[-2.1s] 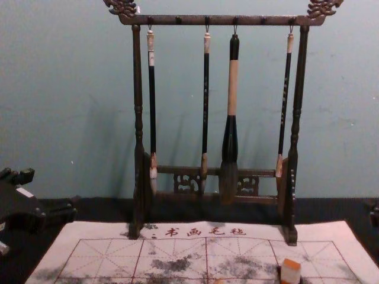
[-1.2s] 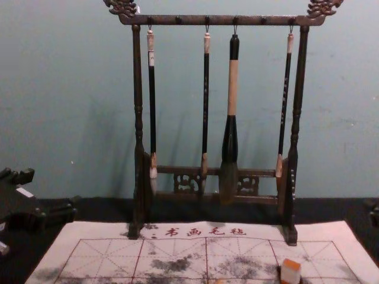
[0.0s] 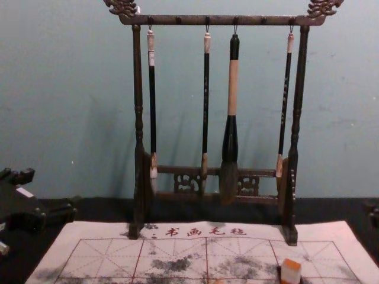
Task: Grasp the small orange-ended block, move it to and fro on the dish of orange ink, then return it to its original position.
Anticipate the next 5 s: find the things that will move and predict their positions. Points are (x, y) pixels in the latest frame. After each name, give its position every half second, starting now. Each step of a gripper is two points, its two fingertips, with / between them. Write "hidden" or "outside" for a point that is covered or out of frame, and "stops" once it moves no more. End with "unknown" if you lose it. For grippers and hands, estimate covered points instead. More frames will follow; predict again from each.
small orange-ended block: (290, 276) (290, 276) (290, 276) (290, 276) (290, 276) (290, 276) (290, 276) (290, 276) (290, 276) (292, 271) (305, 233)
robot's right gripper: (368, 204)/outside (363, 244)/outside outside/(370, 249) outside/(326, 243) outside/(302, 238) outside/(299, 242) outside/(297, 245) outside/(294, 248) (278, 276)/(289, 258) (284, 270)/(288, 264) (299, 224)/(303, 219)

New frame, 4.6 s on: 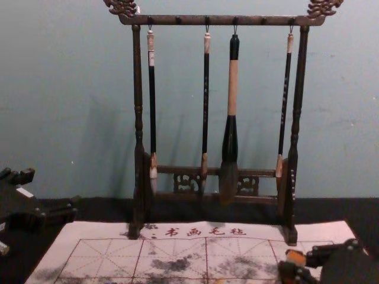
small orange-ended block: (293, 270) (308, 224) (293, 200) (257, 202) (226, 239) (219, 250) (211, 261) (208, 268) (212, 270) (224, 273) (223, 278)
robot's right gripper: (285, 265)/(289, 259) (303, 212)/(307, 207) (299, 175)/(304, 171) (250, 179)/(254, 176) (221, 228)/(225, 224) (209, 247)/(213, 243) (201, 254)/(205, 249) (199, 261)/(202, 256) (204, 260)/(207, 256) (217, 267)/(220, 262) (216, 279)/(219, 273)

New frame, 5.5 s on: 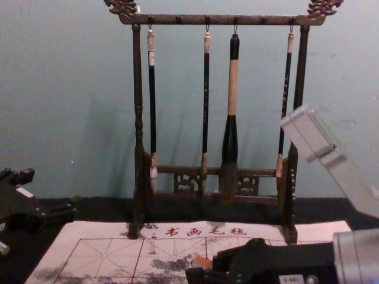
small orange-ended block: (201, 276) (194, 270) (214, 269) (226, 272) (217, 277) (198, 275) (197, 271) (218, 269) (217, 274) (212, 278) (201, 276)
robot's right gripper: (192, 273)/(195, 268) (186, 263)/(189, 258) (206, 261)/(209, 257) (220, 265)/(223, 260) (207, 275)/(210, 270) (187, 272)/(191, 267) (187, 263)/(191, 258) (210, 260)/(213, 256) (218, 271)/(221, 266) (203, 280)/(207, 274) (190, 272)/(193, 268)

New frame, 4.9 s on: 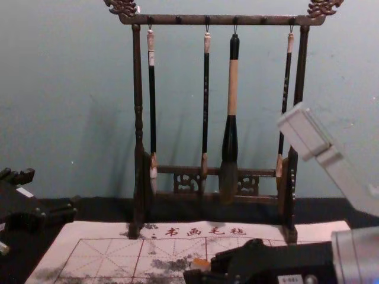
small orange-ended block: (200, 277) (204, 272) (213, 259) (247, 239) (298, 212) (313, 233) (308, 247) (304, 253) (299, 260) (295, 266) (295, 269)
robot's right gripper: (190, 275)/(193, 270) (196, 266)/(200, 261) (207, 257)/(210, 252) (231, 207)/(235, 204) (293, 194)/(298, 192) (308, 215)/(313, 212) (303, 228)/(308, 226) (297, 234)/(302, 232) (293, 242)/(297, 240) (289, 252)/(294, 250) (288, 259)/(293, 257)

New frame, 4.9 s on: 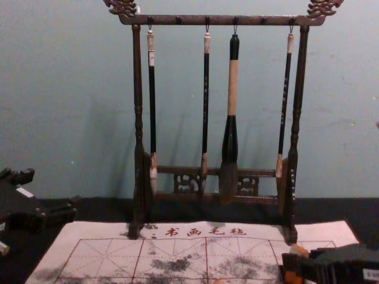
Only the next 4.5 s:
robot's right gripper: (289, 258)/(294, 256) (288, 259)/(293, 256) (279, 261)/(297, 253) (271, 265)/(305, 249) (274, 216)/(313, 198) (338, 200)/outside (338, 219)/outside (337, 217)/outside stops

